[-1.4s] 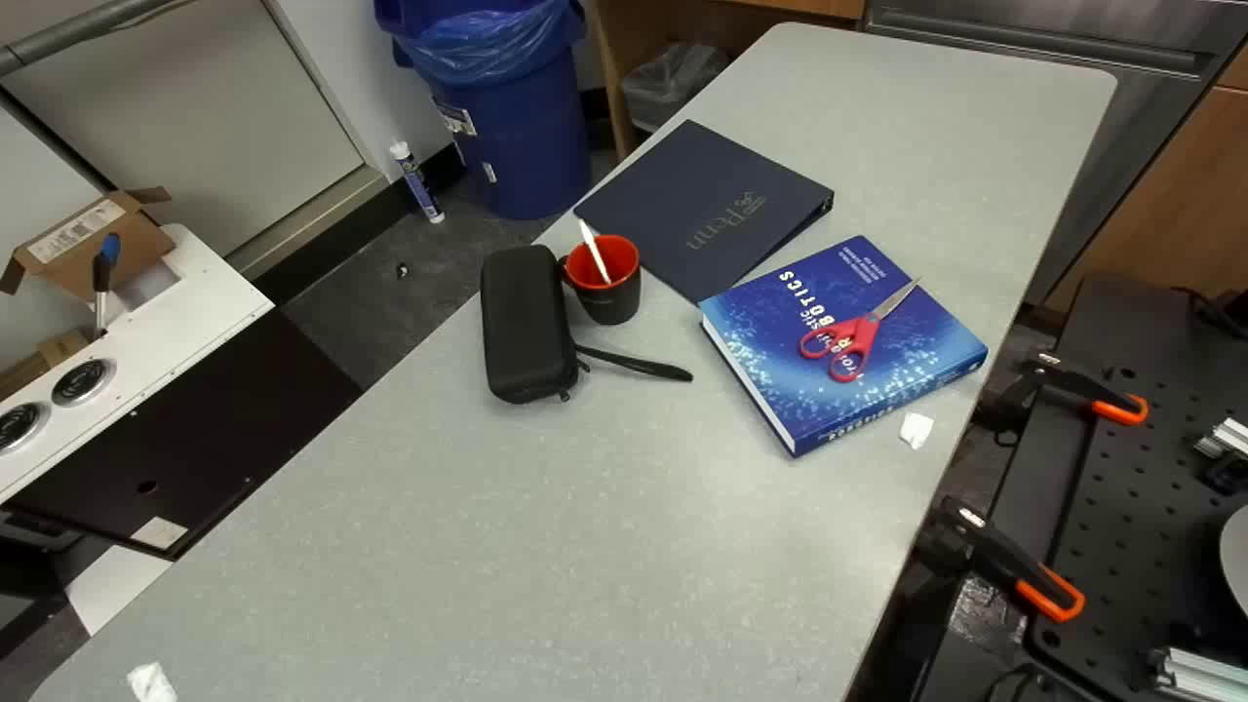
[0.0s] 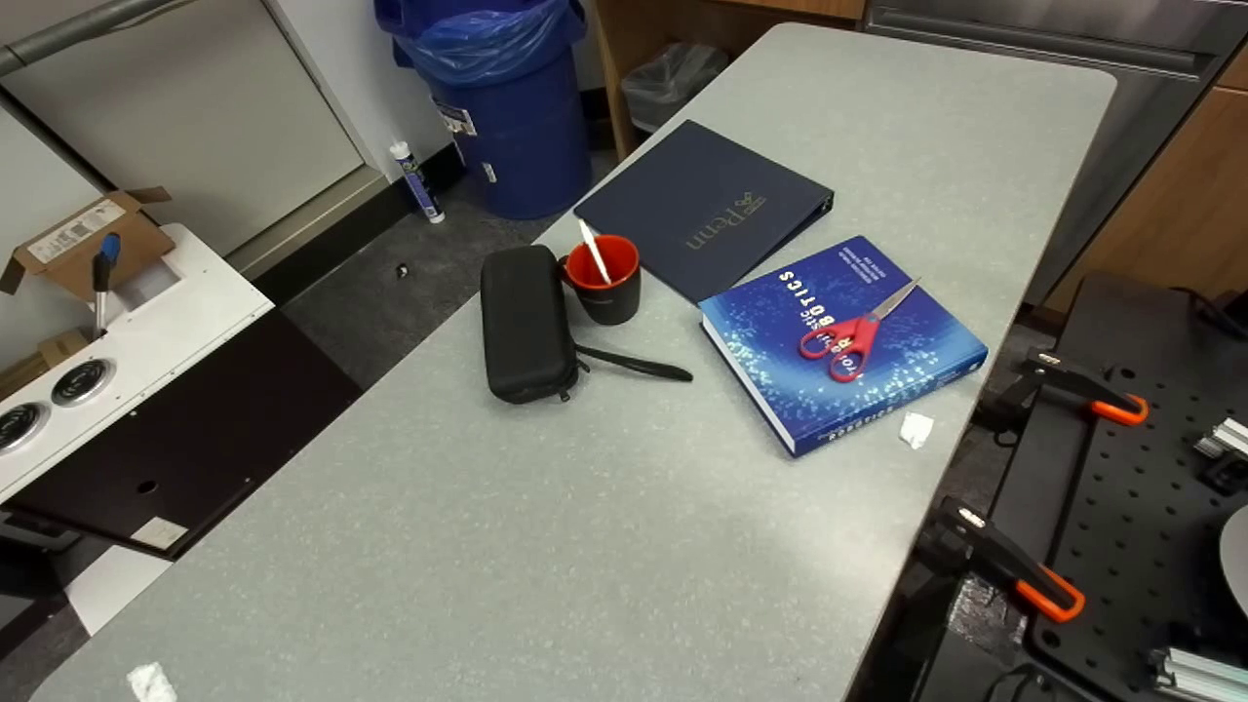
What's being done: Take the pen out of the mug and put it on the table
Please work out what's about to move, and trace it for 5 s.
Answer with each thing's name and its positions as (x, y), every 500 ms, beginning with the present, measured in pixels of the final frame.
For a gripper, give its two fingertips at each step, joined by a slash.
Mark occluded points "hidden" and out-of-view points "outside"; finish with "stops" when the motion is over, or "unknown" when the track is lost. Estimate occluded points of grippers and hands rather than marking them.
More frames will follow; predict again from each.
white pen: (601, 265) (601, 265) (601, 265) (601, 265) (601, 265) (601, 265) (601, 265) (601, 265) (601, 265) (599, 254) (587, 220)
robot gripper: outside outside outside (593, 172)/(674, 129) (562, 213)/(636, 172) (563, 229)/(634, 186) (552, 255)/(623, 214) (544, 251)/(612, 213) (566, 243)/(601, 224) (577, 217)/(588, 211) (564, 177)/(575, 170)

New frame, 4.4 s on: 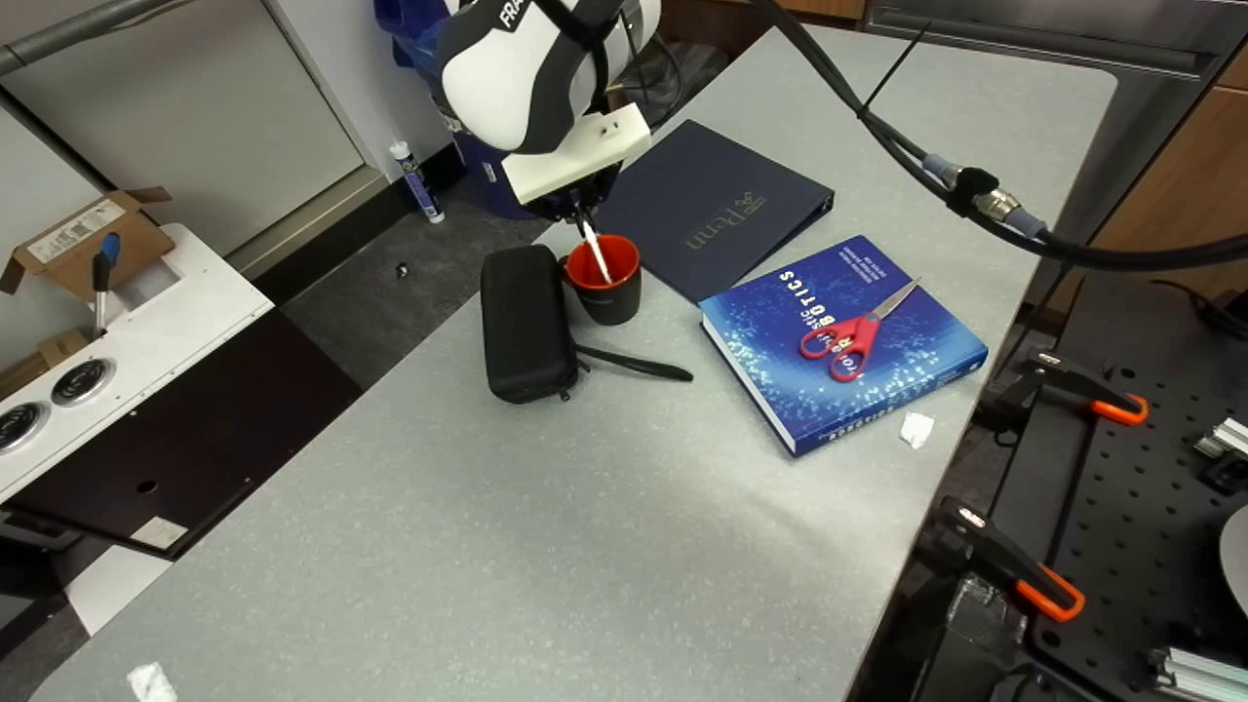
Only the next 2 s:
white pen: (603, 265) (584, 210) (612, 300) (643, 396) (667, 421)
robot gripper: (581, 230)/(591, 224) (563, 166)/(574, 160) (578, 265)/(588, 256) (596, 371)/(604, 359) (620, 409)/(626, 396)

